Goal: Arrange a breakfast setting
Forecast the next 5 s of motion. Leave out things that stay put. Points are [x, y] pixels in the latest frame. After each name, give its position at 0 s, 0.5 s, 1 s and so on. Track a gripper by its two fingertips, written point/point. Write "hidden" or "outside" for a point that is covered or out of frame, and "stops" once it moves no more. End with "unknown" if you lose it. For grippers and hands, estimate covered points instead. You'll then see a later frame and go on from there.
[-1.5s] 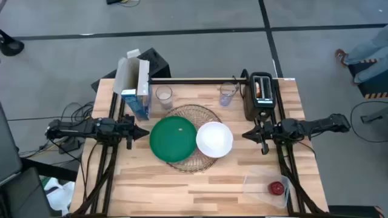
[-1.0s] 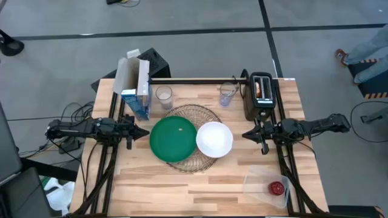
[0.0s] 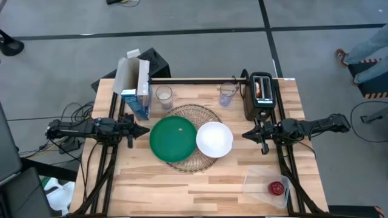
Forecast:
robot's left gripper: [150, 130]/[150, 130] [150, 123]/[150, 123] [150, 119]/[150, 119] [156, 107]/[156, 107] [146, 89]/[150, 95] [132, 80]/[142, 88] [132, 88]/[141, 97] [137, 89]/[145, 99] [137, 94]/[144, 103] [134, 100]/[139, 109] [135, 102]/[136, 103]

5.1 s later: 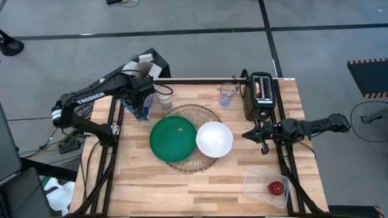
blue cereal box: [140, 90] [141, 79] [142, 68] [142, 56] [152, 57] [166, 62] [172, 66] [173, 66] [176, 69] [184, 78] [195, 91]
robot's left gripper: [135, 101]/[136, 102] [135, 96]/[135, 96] [135, 79]/[135, 79] [132, 71]/[132, 71] [141, 73]/[141, 73] [150, 79]/[150, 79] [154, 83]/[154, 83] [154, 83]/[154, 83] [154, 84]/[154, 84] [161, 94]/[161, 94] [170, 107]/[170, 107]
robot's right gripper: [242, 137]/[242, 135] [242, 137]/[242, 135] [242, 137]/[242, 135] [242, 137]/[242, 135] [242, 137]/[242, 135] [244, 133]/[243, 132] [244, 129]/[244, 127] [240, 137]/[238, 123] [239, 136]/[237, 122] [238, 128]/[238, 114] [241, 126]/[240, 111]

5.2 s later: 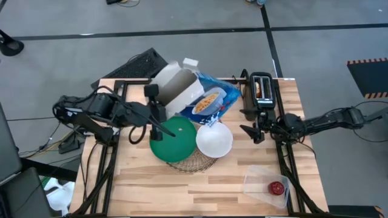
blue cereal box: [199, 96] [204, 105] [204, 104] [204, 107] [201, 108] [198, 104] [200, 107] [201, 110] [202, 109] [201, 105] [197, 99]
robot's left gripper: [175, 109]/[175, 109] [176, 115]/[176, 115] [177, 116]/[177, 116] [178, 122]/[178, 122] [178, 124]/[178, 124] [169, 118]/[169, 118] [170, 120]/[170, 120] [169, 124]/[169, 124] [171, 115]/[171, 115] [172, 107]/[172, 107] [169, 102]/[169, 102]
robot's right gripper: [240, 125]/[239, 110] [236, 124]/[234, 108] [229, 120]/[227, 105] [232, 120]/[228, 103] [227, 120]/[222, 103] [229, 121]/[223, 104] [231, 125]/[224, 107] [232, 123]/[224, 106] [237, 130]/[227, 112] [234, 127]/[224, 109] [230, 121]/[222, 105]

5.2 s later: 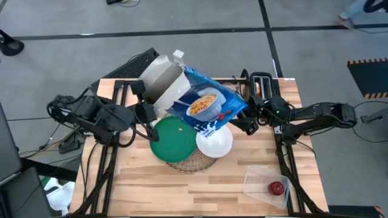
blue cereal box: [195, 97] [190, 89] [194, 91] [197, 93] [199, 94] [198, 97] [198, 98] [211, 101] [225, 105] [238, 109] [246, 118]
robot's left gripper: [170, 102]/[170, 102] [166, 95]/[166, 95] [164, 94]/[164, 94] [171, 98]/[171, 98] [176, 100]/[176, 100] [177, 101]/[177, 101] [176, 101]/[177, 102] [179, 109]/[180, 119] [178, 106]/[179, 116] [172, 105]/[173, 116] [169, 110]/[170, 121]
robot's right gripper: [230, 120]/[222, 104] [226, 114]/[219, 100] [225, 113]/[219, 100] [226, 110]/[222, 95] [226, 112]/[221, 96] [221, 114]/[215, 96] [220, 112]/[215, 97] [229, 113]/[225, 98] [240, 116]/[237, 101] [261, 120]/[257, 105] [266, 125]/[262, 112]

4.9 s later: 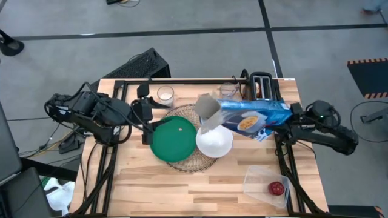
blue cereal box: [246, 117] [248, 119] [254, 125] [252, 126] [249, 126] [247, 126] [245, 125] stops
robot's left gripper: [170, 109]/[171, 119] [167, 118]/[169, 128] [175, 130]/[176, 139] [178, 134]/[179, 143] stops
robot's right gripper: [266, 125]/[261, 112] [269, 127]/[264, 114] [276, 131]/[271, 120] [275, 134]/[271, 123] [270, 132]/[266, 122] [268, 129]/[265, 119] [267, 129]/[265, 119] stops

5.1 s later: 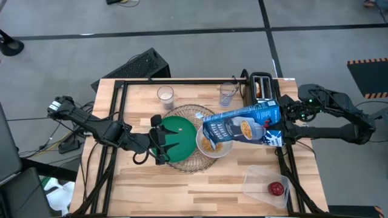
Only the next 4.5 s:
blue cereal box: [242, 125] [240, 124] [240, 123] [242, 123] [243, 124] [239, 124] [241, 124] [244, 126] [250, 127] [255, 128]
robot's right gripper: [265, 128]/[263, 118] [263, 127]/[262, 117] [264, 126]/[262, 116] [267, 126]/[265, 116] [265, 128]/[263, 118] [264, 127]/[261, 116] [264, 126]/[262, 116] [268, 129]/[265, 119] [274, 132]/[270, 122] [277, 134]/[273, 124]

